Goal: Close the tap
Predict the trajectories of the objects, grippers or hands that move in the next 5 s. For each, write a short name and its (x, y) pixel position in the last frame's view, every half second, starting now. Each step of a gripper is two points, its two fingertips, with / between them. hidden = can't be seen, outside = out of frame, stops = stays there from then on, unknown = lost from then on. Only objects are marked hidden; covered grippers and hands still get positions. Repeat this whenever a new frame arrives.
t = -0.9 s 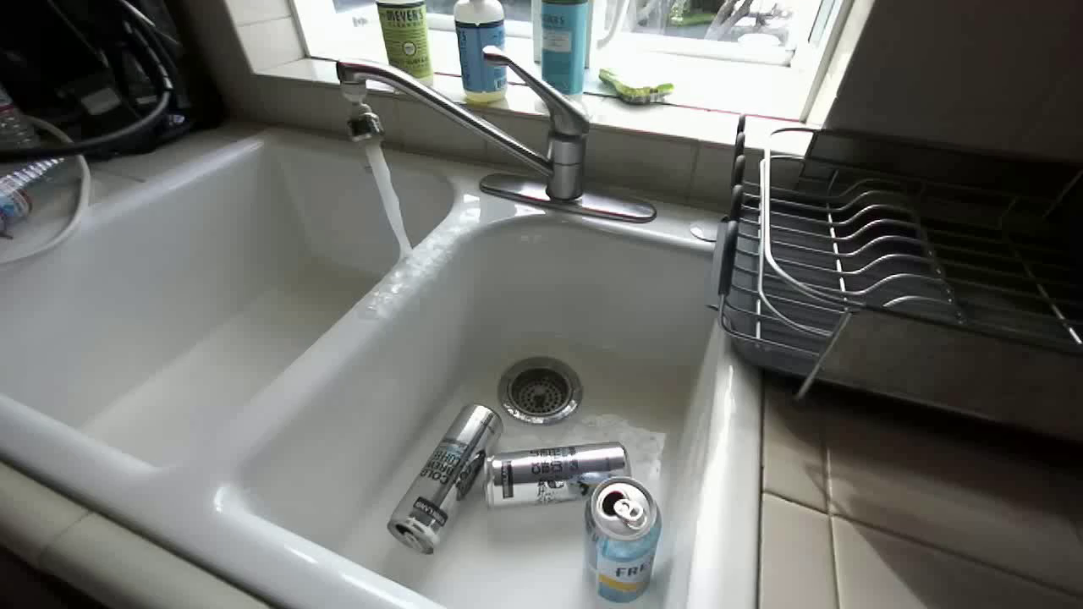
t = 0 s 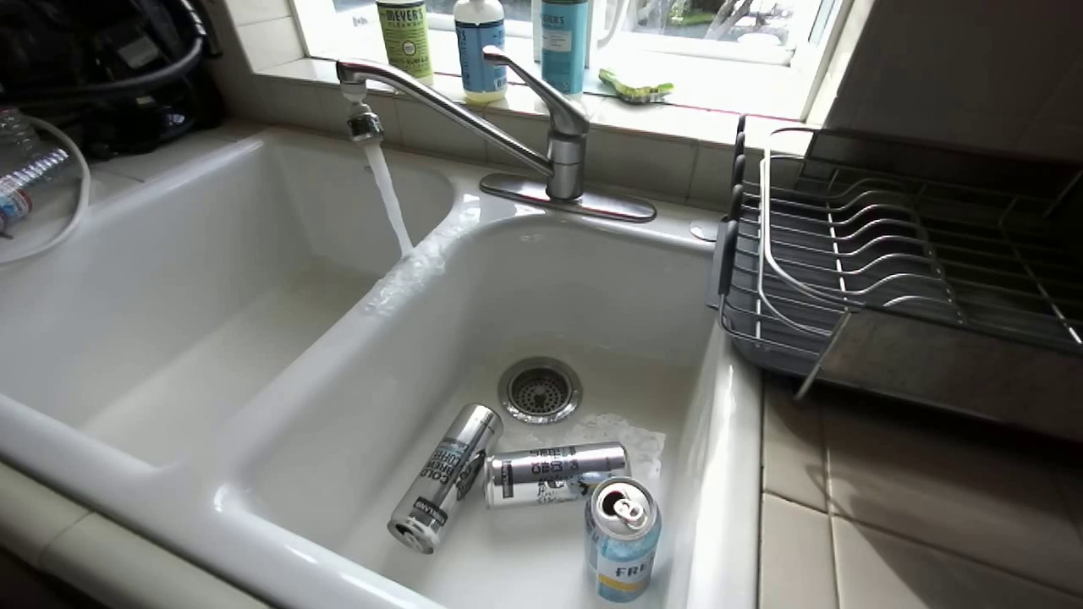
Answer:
robot gripper: outside outside outside outside outside outside outside outside (489, 15)/(482, 7) (481, 33)/(474, 24) (481, 55)/(475, 45)

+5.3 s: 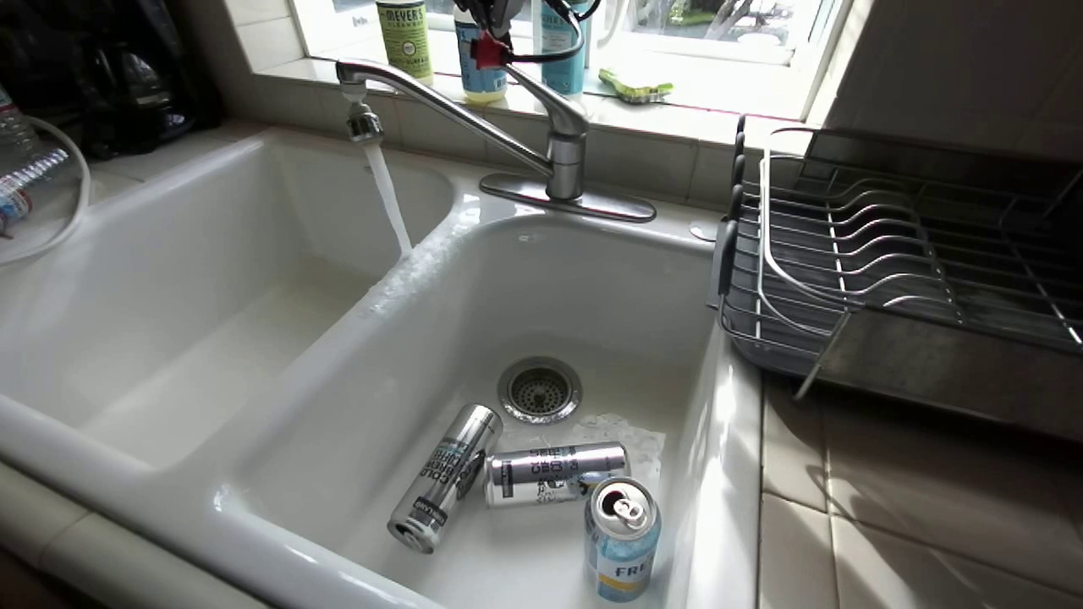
robot gripper: (481, 69)/(476, 59) (479, 78)/(474, 68) (479, 85)/(474, 74) (470, 103)/(465, 90) (469, 110)/(464, 96) (473, 113)/(468, 99) (481, 112)/(476, 98) (478, 66)/(473, 54) outside outside outside

